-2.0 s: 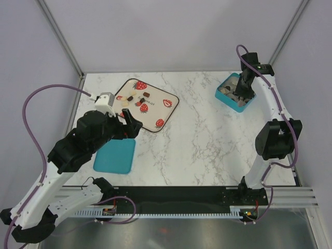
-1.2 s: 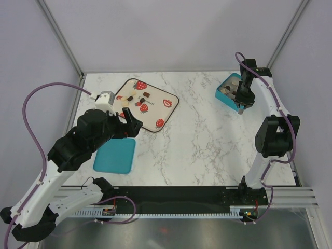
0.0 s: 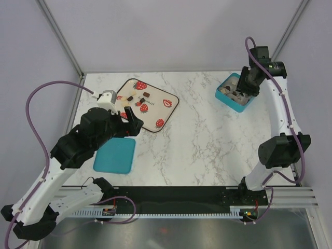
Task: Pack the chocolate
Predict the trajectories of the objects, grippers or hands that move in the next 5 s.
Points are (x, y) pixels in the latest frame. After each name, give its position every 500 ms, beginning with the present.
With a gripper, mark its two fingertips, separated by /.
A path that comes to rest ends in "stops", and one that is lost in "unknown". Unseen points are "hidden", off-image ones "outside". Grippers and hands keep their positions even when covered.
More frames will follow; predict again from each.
metal tongs: (243, 87) (218, 122) (214, 139) (210, 144) (208, 143) stops
teal lid: (115, 155) (115, 155) (115, 155) (115, 155) (115, 155) (115, 155) (115, 155) (115, 155) (119, 156) (135, 151) (141, 152)
robot's left gripper: (123, 122)/(142, 122) (121, 139)/(139, 139) (120, 141)/(136, 141) (120, 141)/(136, 141) (121, 142)/(137, 140) (117, 148)/(133, 141) (120, 162)/(135, 156) (130, 164)/(140, 161) (137, 163)/(137, 163) (150, 156)/(150, 156) (152, 159)/(152, 159)
robot's right gripper: (237, 93)/(245, 95) (212, 125)/(220, 126) (208, 140)/(217, 140) (204, 144)/(213, 144) (201, 144)/(213, 144) (200, 129)/(217, 130) (203, 131)/(220, 130) (205, 132)/(222, 131) (203, 134)/(220, 132) (193, 123)/(206, 116) (177, 142)/(181, 123)

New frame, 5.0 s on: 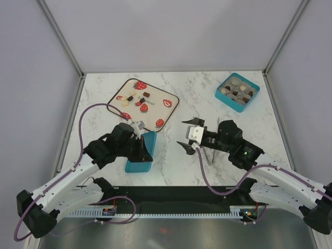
teal lid: (141, 152) (144, 153) (146, 154) (143, 145) (175, 102) (225, 73) (232, 78) (241, 76) (238, 80) (239, 85) (241, 87)
robot's left gripper: (152, 159)/(152, 159) (153, 161)/(153, 161) (154, 163)/(154, 163) (148, 136)/(158, 137) (134, 82)/(152, 78) (169, 100)/(185, 98) (177, 103)/(192, 102) (180, 106)/(194, 106) (180, 108)/(194, 107) stops
robot's right gripper: (177, 142)/(181, 123) (163, 156)/(158, 141) (156, 154)/(150, 145) (154, 148)/(153, 147) (188, 119)/(190, 118) (228, 81)/(229, 82) (234, 79)/(234, 80) (244, 78)/(244, 79) (241, 82)/(242, 83) (244, 89)/(244, 90) (246, 90)/(246, 91)

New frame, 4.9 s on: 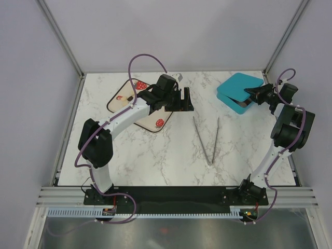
teal lid: (240, 87) (243, 88) (239, 89) (228, 91) (233, 82) (248, 80) (244, 84) (244, 88) (244, 91) stops
robot's right gripper: (245, 90)/(246, 92) (247, 94)/(247, 95) (242, 96)/(243, 97) (233, 97)/(233, 98) (241, 83)/(241, 84) (251, 83)/(251, 84) (248, 87)/(248, 88) (248, 92)/(248, 93) (250, 96)/(249, 100) (253, 99)/(254, 104) (257, 106)/(259, 114)

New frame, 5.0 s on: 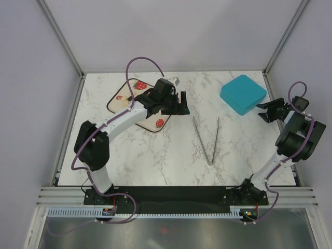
robot's left gripper: (175, 113)/(189, 113) (173, 112)/(187, 112) (172, 113)/(185, 113) (171, 114)/(185, 114) (170, 112)/(184, 112) (164, 108)/(178, 109) (163, 112)/(177, 113) (163, 114)/(177, 114) (163, 114)/(177, 115) (149, 107)/(163, 109) (134, 127)/(150, 130)
robot's right gripper: (257, 106)/(259, 114) (257, 93)/(260, 104) (251, 97)/(256, 108) (253, 99)/(255, 104) (254, 100)/(259, 108) (256, 75)/(256, 75) (244, 84)/(244, 84) (243, 73)/(243, 73) (243, 79)/(243, 79) (232, 63)/(238, 69) (224, 111)/(238, 115)

